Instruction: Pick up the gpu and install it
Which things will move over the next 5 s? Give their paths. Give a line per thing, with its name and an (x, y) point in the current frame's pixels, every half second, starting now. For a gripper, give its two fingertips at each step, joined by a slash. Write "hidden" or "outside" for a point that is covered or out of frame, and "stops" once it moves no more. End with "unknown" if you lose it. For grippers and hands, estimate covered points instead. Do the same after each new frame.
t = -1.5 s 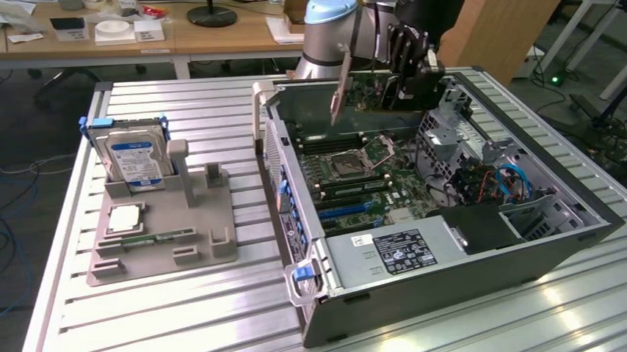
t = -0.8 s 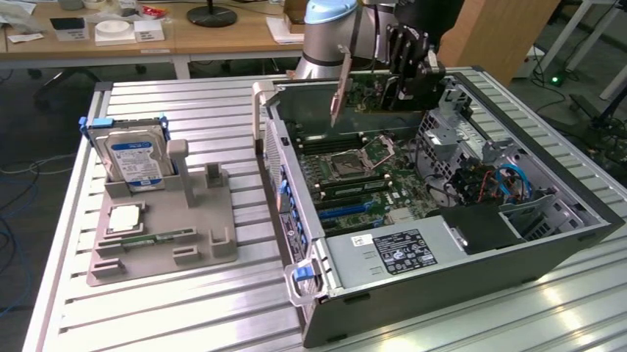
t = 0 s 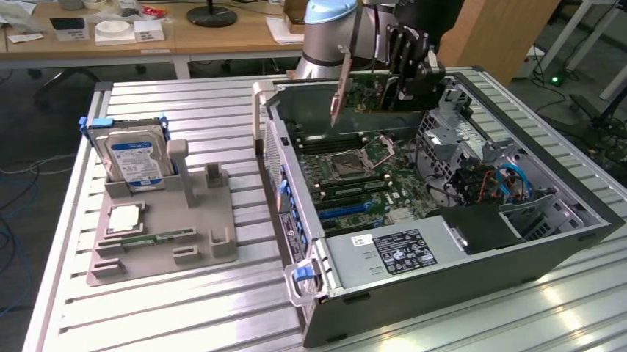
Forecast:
graphics card: (392, 92) (393, 93) (393, 94) (393, 96) (393, 98) (394, 100) (394, 105) (393, 110) (392, 115) (391, 117) (389, 119)
gripper: (392, 102)/(396, 109) (391, 102)/(396, 109) (391, 102)/(396, 110) (391, 103)/(396, 110) (391, 103)/(396, 111) (392, 106)/(398, 114) (393, 113)/(399, 121) (393, 117)/(399, 125) (391, 122)/(397, 130) stops

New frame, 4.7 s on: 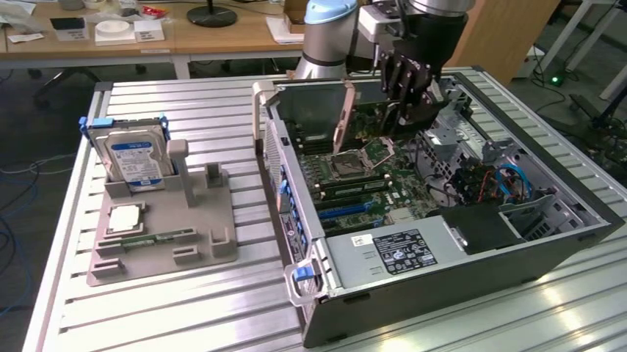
graphics card: (391, 117) (388, 120) (384, 123) (381, 127) (379, 131) (376, 135) (373, 140) (372, 143) (371, 147) (369, 152) (368, 156)
gripper: (390, 125)/(396, 133) (389, 127)/(394, 134) (387, 129)/(392, 137) (384, 134)/(389, 142) (382, 139)/(386, 146) (380, 143)/(385, 151) (376, 147)/(380, 155) (375, 149)/(380, 157) (373, 153)/(378, 161) (374, 159)/(379, 167) (372, 162)/(376, 171)

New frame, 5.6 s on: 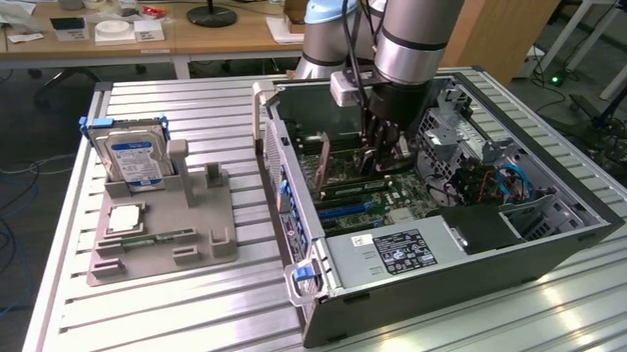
graphics card: (366, 162) (365, 166) (364, 169) (363, 172) (361, 175) (360, 177) (358, 178) (357, 180) (355, 183) stops
gripper: (370, 168)/(375, 177) (368, 172)/(373, 181) (368, 176)/(372, 184) (366, 179)/(370, 188) (364, 182)/(368, 191) (363, 184)/(367, 192) (363, 184)/(366, 192) (361, 185)/(365, 194) (359, 189)/(363, 197) (357, 192)/(361, 200) (355, 193)/(358, 201)

